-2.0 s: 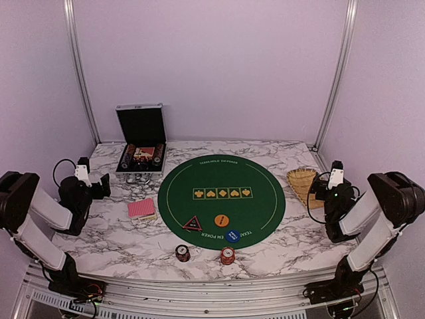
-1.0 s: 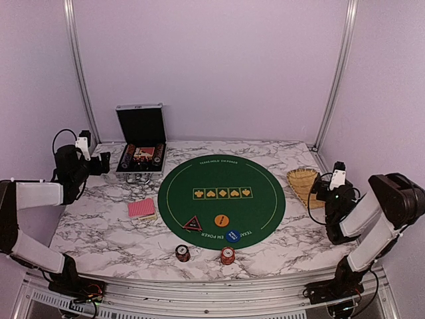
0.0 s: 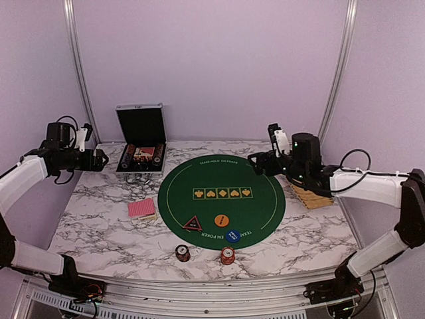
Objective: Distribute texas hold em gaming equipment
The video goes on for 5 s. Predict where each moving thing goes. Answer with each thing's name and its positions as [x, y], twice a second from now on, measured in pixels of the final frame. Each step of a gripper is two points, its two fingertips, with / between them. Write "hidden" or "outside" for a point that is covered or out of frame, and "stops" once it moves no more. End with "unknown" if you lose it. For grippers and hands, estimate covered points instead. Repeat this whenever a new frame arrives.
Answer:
red and black triangular marker: [193, 225] [193, 225] [193, 225] [193, 225] [183, 218] [176, 209] [174, 204] stops
robot's left gripper: [87, 158]/[108, 160] [88, 160]/[109, 161] [90, 159]/[110, 160] [91, 158]/[110, 160] [95, 159]/[113, 160] [92, 155]/[111, 159] [94, 160]/[112, 165] [96, 164]/[113, 169] stops
robot's right gripper: [248, 158]/[268, 154] [200, 213]/[214, 201] [193, 224]/[203, 213] [193, 233]/[200, 224] [190, 228]/[195, 222] [175, 210]/[182, 205] [181, 210]/[200, 198] [212, 222]/[232, 212] [213, 226]/[230, 219] [215, 222]/[229, 216] [220, 223]/[233, 218]

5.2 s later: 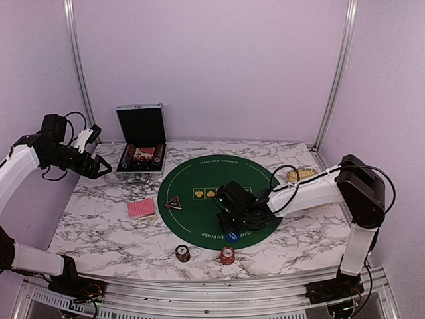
blue small blind button: [232, 236] [232, 236] [232, 236] [232, 236] [232, 236] [232, 236] hidden hidden [246, 231] stops
robot's right gripper: [221, 223]/[233, 219] [226, 213]/[237, 210] [228, 189]/[237, 187] [223, 175]/[230, 174] [222, 181]/[237, 176] [225, 225]/[240, 214] [221, 234]/[236, 221] [227, 239]/[239, 228] [242, 237]/[252, 229] [253, 238]/[265, 230] [234, 228]/[246, 220]

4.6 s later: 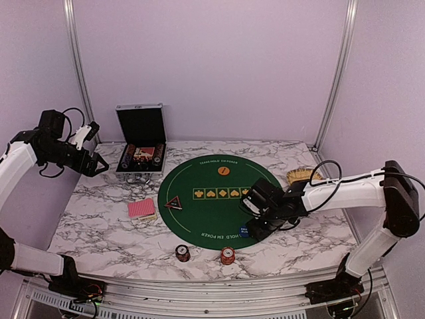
small stack of red chips: [228, 253] [228, 253] [228, 253] [228, 253] [228, 253] [228, 253] hidden hidden hidden hidden [225, 225]
robot's right gripper: [250, 234]/[262, 226] [235, 231]/[246, 224] [242, 231]/[252, 224] [239, 223]/[256, 213] [224, 242]/[242, 223] [220, 258]/[236, 237] [219, 260]/[232, 243] [219, 259]/[229, 245] [222, 258]/[230, 247] [223, 256]/[229, 248] [216, 237]/[223, 229]

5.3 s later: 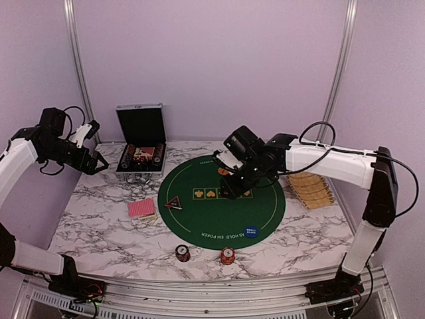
small stack of red chips: [227, 193] [234, 172] [234, 175] [234, 177] hidden hidden [234, 177] stops
robot's right gripper: [223, 194]/[231, 189] [230, 174]/[238, 171] [229, 179]/[237, 176] [230, 179]/[237, 176] [228, 172]/[242, 167] [210, 216]/[228, 200] [218, 255]/[231, 238] [220, 260]/[232, 245] [221, 261]/[230, 249] stops

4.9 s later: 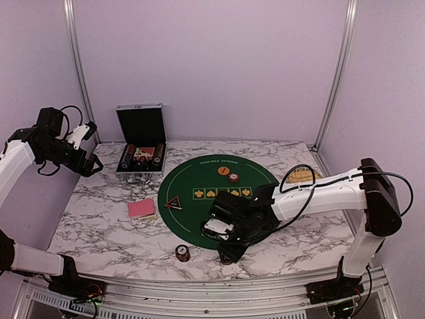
small stack of red chips: hidden [220, 245] [190, 219] [180, 216] stops
robot's right gripper: [222, 261]/[229, 253] [214, 248]/[221, 240] [187, 223]/[194, 217] [175, 217]/[182, 212] [176, 217]/[182, 212] [173, 216]/[185, 207] [182, 205]/[195, 195] [217, 247]/[233, 231] [217, 262]/[232, 245] [220, 262]/[231, 249] [221, 260]/[228, 252]

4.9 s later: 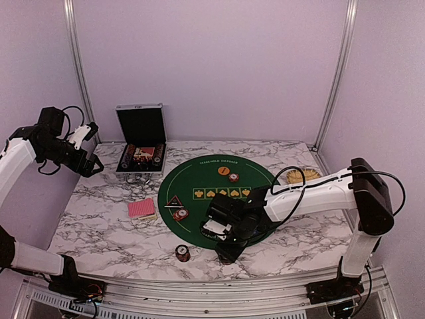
robot's left gripper: [85, 158]/[103, 169] [85, 159]/[103, 169] [86, 159]/[103, 169] [86, 162]/[103, 173] [95, 173]/[109, 187] [103, 182]/[115, 198] [109, 191]/[120, 207] [110, 190]/[120, 207] [108, 190]/[119, 207] stops
robot's right gripper: [221, 261]/[229, 251] [219, 260]/[226, 252] [219, 251]/[226, 243] [221, 233]/[229, 227] [227, 236]/[234, 230] [226, 236]/[235, 229] [226, 225]/[241, 215] [189, 220]/[206, 206] [174, 253]/[186, 235] [176, 257]/[185, 242] [177, 257]/[184, 245]

